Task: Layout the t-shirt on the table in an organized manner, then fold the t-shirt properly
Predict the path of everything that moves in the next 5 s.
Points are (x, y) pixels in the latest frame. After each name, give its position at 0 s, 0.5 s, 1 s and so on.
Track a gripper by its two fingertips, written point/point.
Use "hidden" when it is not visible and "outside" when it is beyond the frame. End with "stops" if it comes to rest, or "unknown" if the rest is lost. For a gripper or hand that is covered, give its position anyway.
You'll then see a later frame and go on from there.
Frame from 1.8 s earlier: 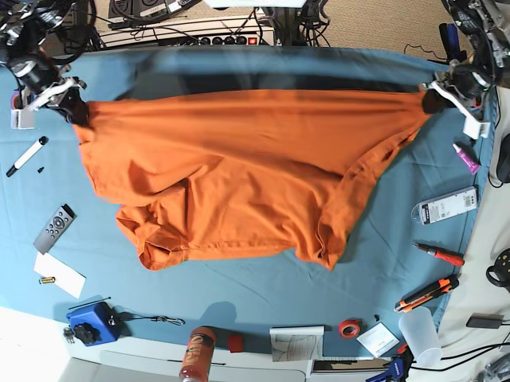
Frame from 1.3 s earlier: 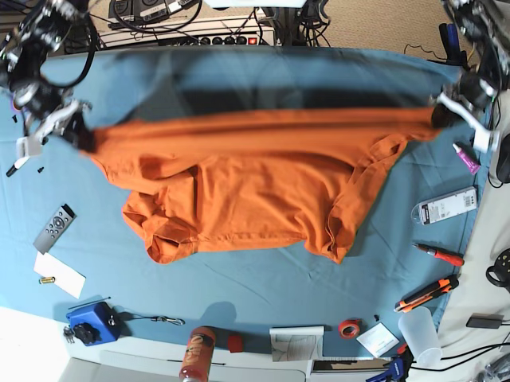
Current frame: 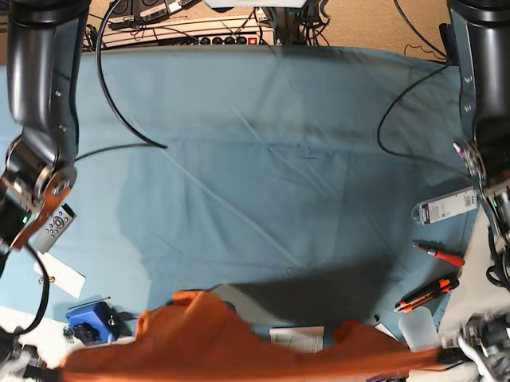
orange t-shirt: (243, 350) (243, 284) (245, 246) (248, 216) (250, 186) (253, 177) (255, 198) (255, 207) (252, 210) stops
robot's left gripper: (446, 367)/(445, 367) (421, 268)/(420, 268) (412, 187)/(411, 187) (425, 132)/(424, 132) (426, 110)/(425, 110) (435, 113)/(434, 113) (439, 157)/(437, 157) (433, 178)/(432, 178) (421, 204)/(419, 204) (420, 206)/(419, 206) (421, 220)/(406, 218)
robot's right gripper: (59, 380)/(58, 380) (78, 278)/(77, 279) (89, 195)/(88, 195) (105, 127)/(104, 127) (107, 106)/(106, 106) (106, 105)/(105, 105) (96, 143)/(95, 143) (109, 164)/(107, 164) (114, 176)/(112, 176) (111, 179)/(110, 178) (131, 180)/(129, 180)

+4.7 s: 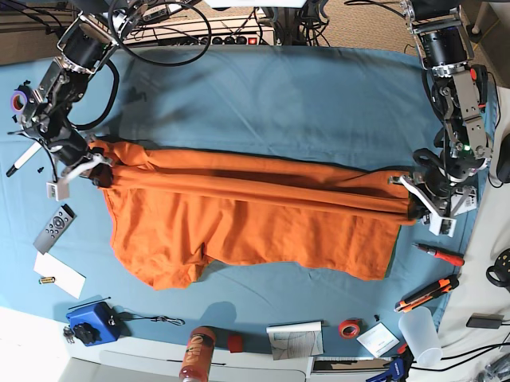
orange t-shirt: (251, 213) (251, 213) (251, 213) (251, 213) (251, 213) (251, 213) (251, 213) (251, 213) (251, 213) (251, 209) (247, 202)
robot's left gripper: (418, 221)/(417, 220) (423, 220)/(405, 219) (415, 196)/(398, 195) (465, 191)/(448, 192) (486, 165)/(471, 167) (486, 165)/(471, 167) (431, 165)/(414, 165) (410, 178)/(392, 177) (397, 185)/(389, 185) (402, 182)/(401, 183) (402, 164)/(401, 164)
robot's right gripper: (113, 179)/(112, 178) (126, 191)/(121, 191) (77, 198)/(74, 196) (56, 143)/(53, 141) (87, 154)/(78, 152) (117, 154)/(107, 152) (114, 151)/(112, 150) (115, 150)/(113, 149) (115, 149)/(113, 149) (99, 148)/(98, 148) (85, 143)/(84, 142)

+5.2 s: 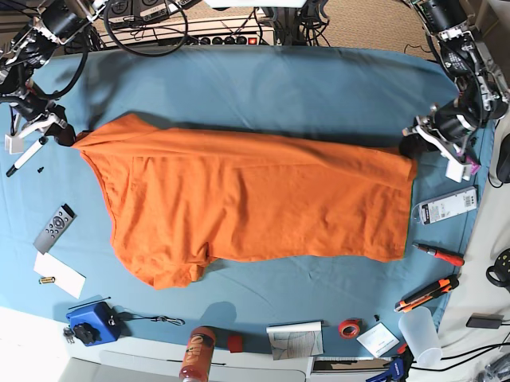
orange t-shirt: (245, 199) (249, 197) (251, 195) (252, 193) (252, 193) (254, 197) stops
robot's left gripper: (409, 159)/(408, 159) (414, 146)/(413, 146) (415, 129)/(413, 128) stops
robot's right gripper: (76, 138)/(75, 138) (62, 144)/(61, 144) (56, 137)/(56, 137) (61, 140)/(53, 138) (113, 142)/(103, 143) (116, 178)/(115, 178) (111, 207)/(110, 207) (113, 222)/(106, 219) (77, 174)/(71, 169) (108, 173)/(102, 170) (113, 176)/(113, 176)

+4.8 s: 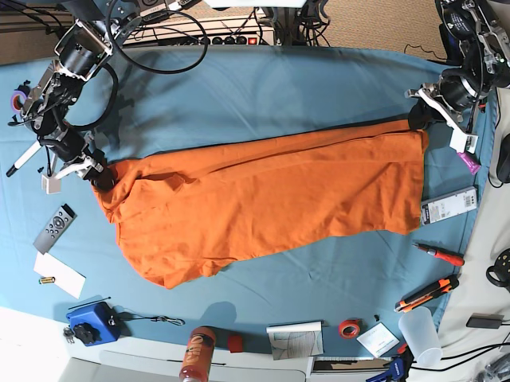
orange t-shirt: (259, 201) (256, 197) (244, 168) (241, 153) (238, 152) stops
robot's left gripper: (417, 131)/(416, 130) (417, 130)/(415, 130) (414, 116)/(413, 115) (412, 100)/(411, 99) (420, 101)/(404, 98) (421, 97)/(404, 94) (433, 125)/(415, 123) (449, 154)/(430, 154) (445, 157)/(426, 156) (444, 165)/(425, 164) (411, 207)/(392, 205)
robot's right gripper: (116, 181)/(110, 177) (108, 176)/(107, 175) (76, 141)/(75, 141) (79, 110)/(78, 110) (54, 132)/(50, 131) (60, 123)/(57, 121) (44, 157)/(40, 156) (98, 227)/(89, 228) (140, 224)/(133, 225) (136, 218)/(135, 218) (132, 225)/(132, 225)

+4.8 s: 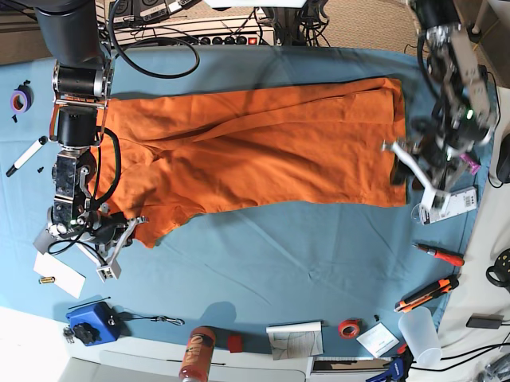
orange t-shirt: (237, 150) (237, 150) (237, 150) (236, 149) (236, 140) (236, 134) stops
robot's left gripper: (416, 189)/(396, 186) (401, 210)/(384, 209) (392, 203)/(391, 203) (392, 203)/(391, 203) (417, 174)/(416, 174) (406, 151)/(405, 151) (405, 142)/(404, 142) stops
robot's right gripper: (131, 230)/(130, 230) (134, 218)/(133, 218) (134, 218)/(133, 218) (114, 234)/(113, 234) (104, 197)/(103, 197) (87, 166)/(87, 166) (80, 167)/(80, 167) (92, 175)/(82, 176) (116, 191)/(104, 197) (116, 181)/(105, 185) (125, 179)/(125, 180)

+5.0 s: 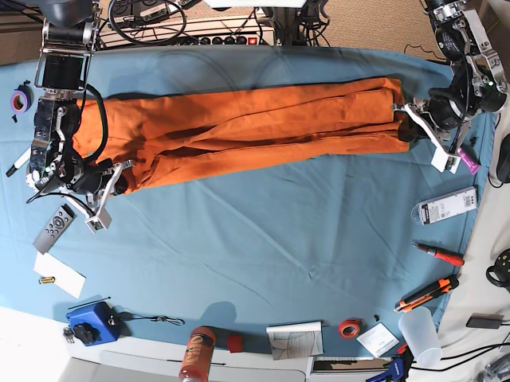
robot's right gripper: (125, 179)/(125, 180) (120, 203)/(120, 203) (118, 202)/(105, 207) (136, 184)/(123, 189) (132, 181)/(132, 182) (129, 203)/(129, 203) (117, 194)/(107, 197) (122, 182)/(112, 185) (132, 177)/(130, 177) (124, 179)/(124, 179) (120, 184)/(119, 185)

